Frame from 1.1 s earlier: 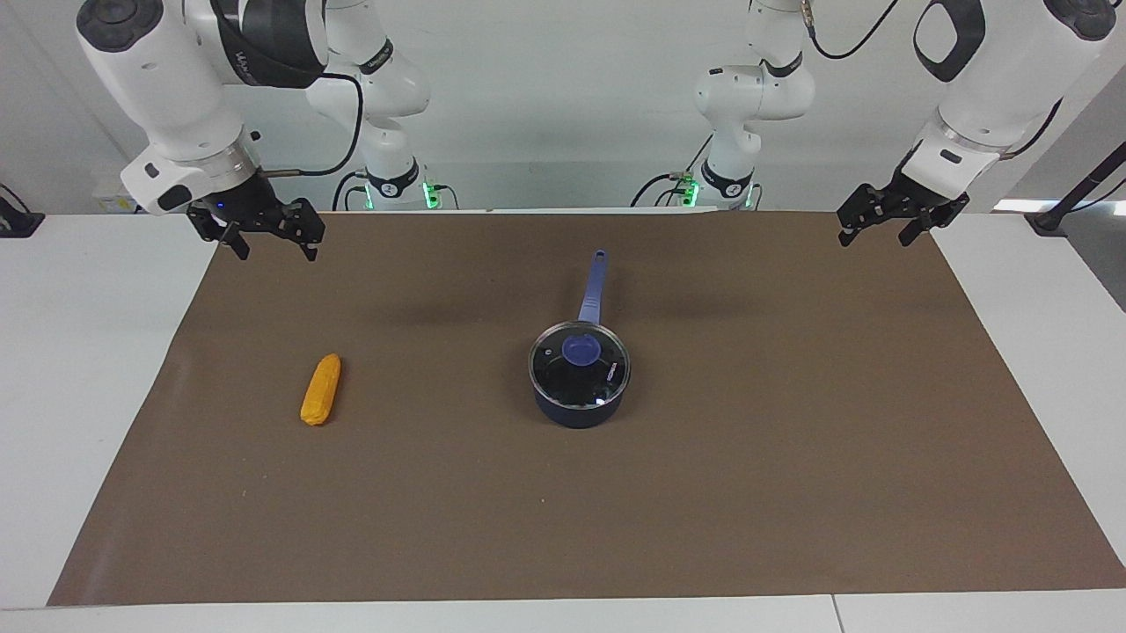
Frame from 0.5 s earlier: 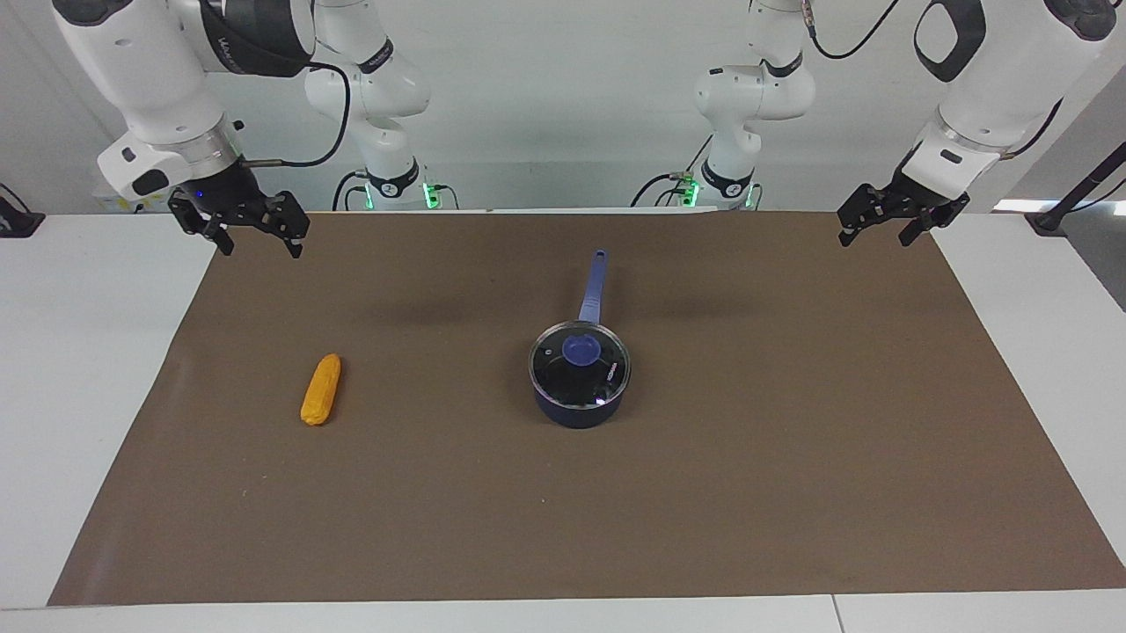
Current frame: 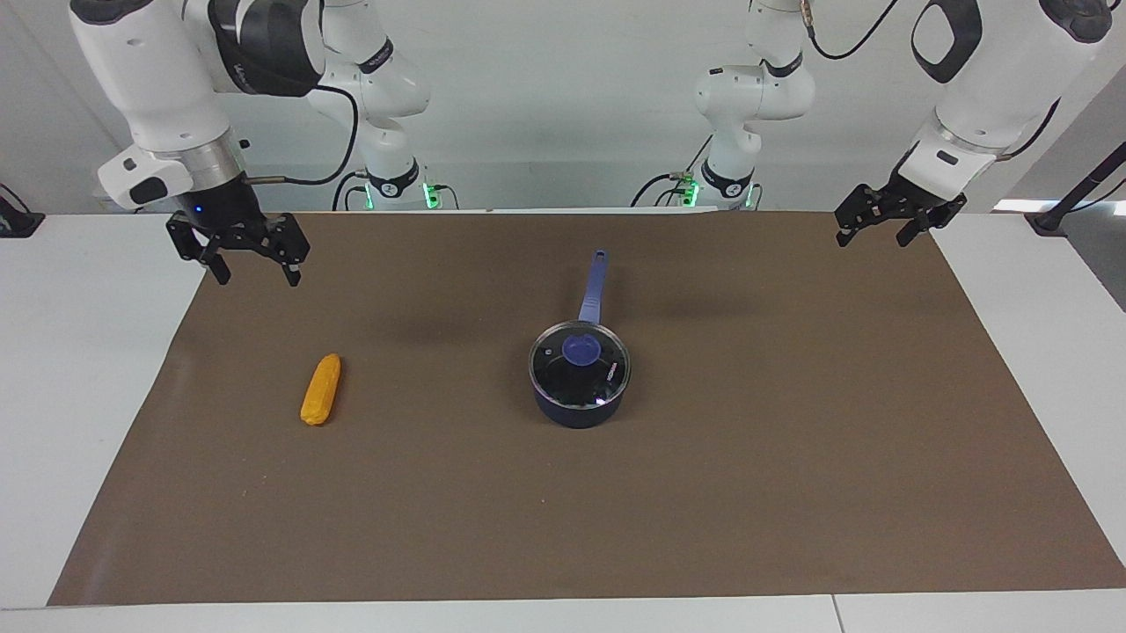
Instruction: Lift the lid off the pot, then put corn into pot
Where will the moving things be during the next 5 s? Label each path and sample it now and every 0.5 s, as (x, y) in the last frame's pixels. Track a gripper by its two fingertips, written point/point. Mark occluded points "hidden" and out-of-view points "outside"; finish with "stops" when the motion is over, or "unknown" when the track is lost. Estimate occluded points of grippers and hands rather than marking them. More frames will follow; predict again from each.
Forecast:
yellow corn cob: (320, 389) (320, 389) (320, 389) (320, 389) (323, 388) (341, 351) (352, 347) (364, 343) stops
robot's left gripper: (847, 241)/(903, 240) (801, 250)/(859, 250) (667, 290)/(723, 288) (585, 340)/(639, 336) (554, 355)/(607, 352) (544, 349)/(596, 347) (549, 354)/(601, 351) stops
robot's right gripper: (227, 279)/(292, 282) (281, 340)/(338, 340) (298, 374)/(348, 378) (307, 386)/(353, 390) (316, 393)/(337, 394) (335, 335)/(360, 334) (346, 335)/(371, 332) (361, 334)/(385, 331) stops

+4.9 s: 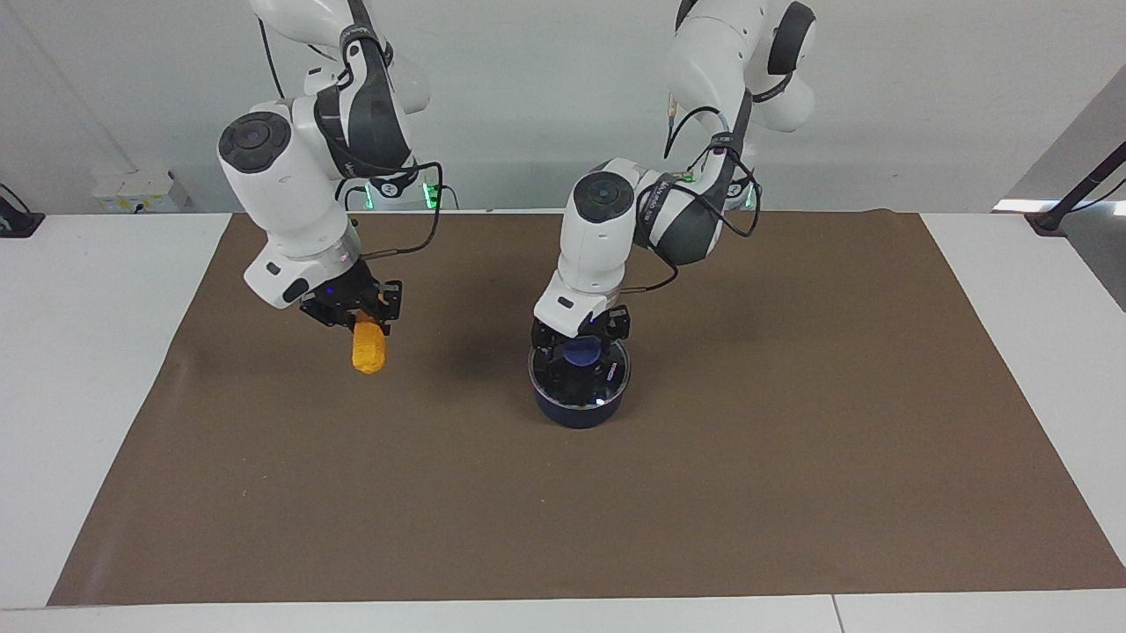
yellow corn cob: (368, 343) (368, 343) (370, 343) (413, 342) (514, 338) (576, 361) (579, 375) stops
glass lid with blue knob: (579, 362) (579, 362) (579, 362) (635, 356) (770, 344) (874, 366) (870, 379) (858, 382) stops
robot's left gripper: (552, 357)/(603, 351) (557, 359)/(603, 354) (563, 360)/(599, 356) (569, 343)/(606, 339) (731, 325)/(770, 321) (888, 356)/(924, 356) (861, 375)/(895, 376) (853, 374)/(895, 376) (887, 352)/(940, 353) (887, 276)/(948, 276) (870, 253)/(926, 252)
robot's right gripper: (360, 334)/(385, 331) (360, 334)/(385, 331) (360, 334)/(385, 331) (371, 333)/(396, 330) (487, 331)/(511, 329) (574, 356)/(596, 354) (569, 375)/(590, 374) (554, 368)/(598, 365) (471, 352)/(527, 355) (333, 273)/(395, 273) (270, 249)/(335, 247)

